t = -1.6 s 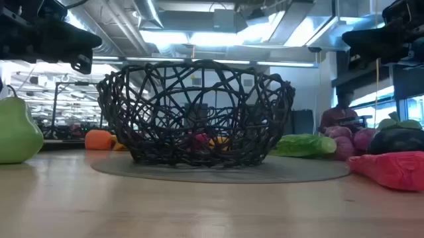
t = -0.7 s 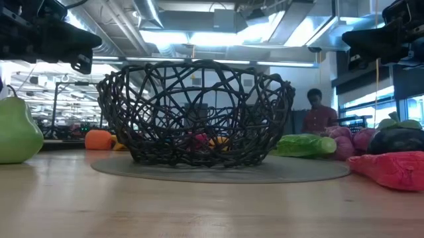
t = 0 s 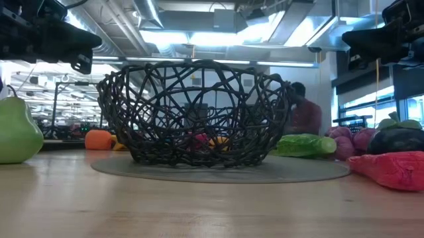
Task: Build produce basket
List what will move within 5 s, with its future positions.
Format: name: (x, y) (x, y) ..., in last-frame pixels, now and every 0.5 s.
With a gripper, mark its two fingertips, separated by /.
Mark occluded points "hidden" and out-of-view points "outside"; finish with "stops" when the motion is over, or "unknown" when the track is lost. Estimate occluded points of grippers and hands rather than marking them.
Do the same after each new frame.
robot's left gripper: (99, 38)/(99, 38) (99, 38)/(99, 38) (99, 38)/(99, 38) (99, 38)/(99, 38) (103, 34)/(103, 34) (110, 29)/(110, 29) (111, 28)/(111, 28) (103, 23)/(103, 23) (100, 23)/(100, 23) (105, 5)/(105, 5) (105, 4)/(105, 4)
robot's right gripper: (342, 37)/(342, 37) (341, 36)/(341, 36) (325, 44)/(325, 44) (314, 44)/(314, 44) (313, 42)/(313, 42) (333, 35)/(333, 35) (336, 25)/(336, 26) (348, 27)/(345, 37) (379, 35)/(365, 46) (390, 73)/(374, 83) (394, 83)/(377, 93)

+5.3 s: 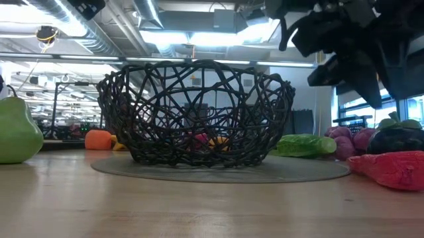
robot's right gripper: (397, 97)/(379, 106) (409, 105)/(392, 113) (405, 105)/(388, 113) (404, 105)/(387, 113) (402, 107)/(385, 114) (416, 117)/(398, 124) (412, 112)/(395, 119) (396, 108)/(382, 116) (402, 114)/(387, 122) (405, 110)/(389, 118) (405, 117)/(389, 124)

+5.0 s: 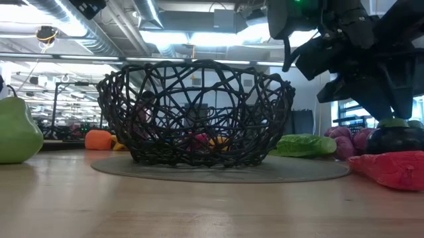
dark purple mangosteen: (396, 140) (397, 139) (388, 131) (339, 82) (277, 52) (219, 75) (207, 122) (205, 137) stops
robot's left gripper: (106, 3)/(106, 3) (106, 3)/(106, 3) (106, 3)/(106, 3) (109, 6)/(109, 6) (113, 11)/(113, 11) (113, 11)/(113, 11) (114, 12)/(114, 12) (114, 12)/(114, 12) (114, 13)/(114, 13) (113, 13)/(113, 13) (108, 7)/(108, 7)
robot's right gripper: (405, 117)/(389, 124) (395, 120)/(393, 121) (380, 106)/(380, 106) (378, 55)/(378, 55) (270, 27)/(270, 27) (228, 69)/(228, 70) (216, 115)/(216, 115) (211, 121)/(212, 123) (208, 118)/(210, 121) (203, 90)/(206, 94) (198, 53)/(200, 59)

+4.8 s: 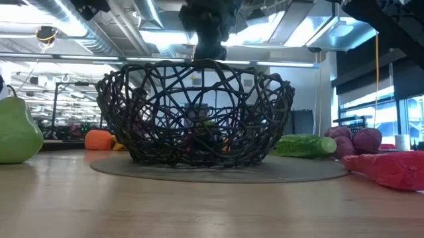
green pear: (15, 132) (15, 132) (15, 132) (15, 132) (15, 132) (15, 132) (15, 132) (21, 120) (38, 93) (56, 65) (86, 63)
robot's left gripper: (110, 7)/(110, 7) (70, 21)/(70, 21) (43, 31)/(43, 28) (27, 55)/(32, 49) (20, 79)/(25, 72) (11, 86)/(15, 80) (12, 94)/(15, 89) (14, 92)/(14, 92) (15, 82)/(15, 82) (49, 36)/(49, 36) outside
robot's right gripper: (196, 61)/(199, 67) (202, 41)/(203, 48) (205, 31)/(205, 38) (207, 28)/(206, 35) (208, 24)/(207, 32) (209, 24)/(208, 33) (209, 24)/(208, 33) (209, 24)/(207, 33) (209, 24)/(207, 33) (210, 25)/(208, 34) (214, 11)/(213, 19)

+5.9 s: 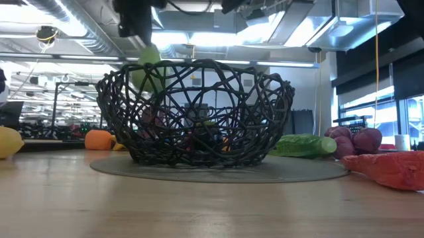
green pear: (148, 71) (164, 99) (175, 118) (176, 123) stops
robot's left gripper: (152, 42)/(152, 42) (168, 75)/(168, 75) (180, 92)/(180, 92) (183, 95)/(183, 95) (182, 96)/(183, 95) (180, 79)/(181, 78) (142, 44)/(144, 41) (92, 28)/(94, 24) outside (23, 16)/(27, 14) (96, 48)/(99, 46)
robot's right gripper: (225, 8)/(225, 13) (226, 9)/(226, 13) (227, 9)/(227, 14) (228, 10)/(228, 15) (228, 10)/(228, 15) (228, 10)/(228, 15) outside/(242, 3) outside outside outside outside

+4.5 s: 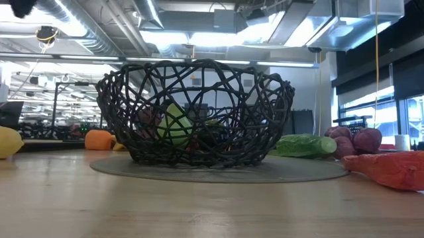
robot's left gripper: (23, 16)/(27, 14) (96, 48)/(99, 46) (125, 82)/(126, 81) (131, 115)/(134, 115) (125, 116)/(129, 116) (127, 116)/(131, 116) (126, 124)/(130, 124) (123, 129)/(127, 129) (120, 131)/(124, 132) (119, 131)/(122, 132) (114, 135)/(114, 135)
robot's right gripper: outside outside outside outside/(251, 3) stops

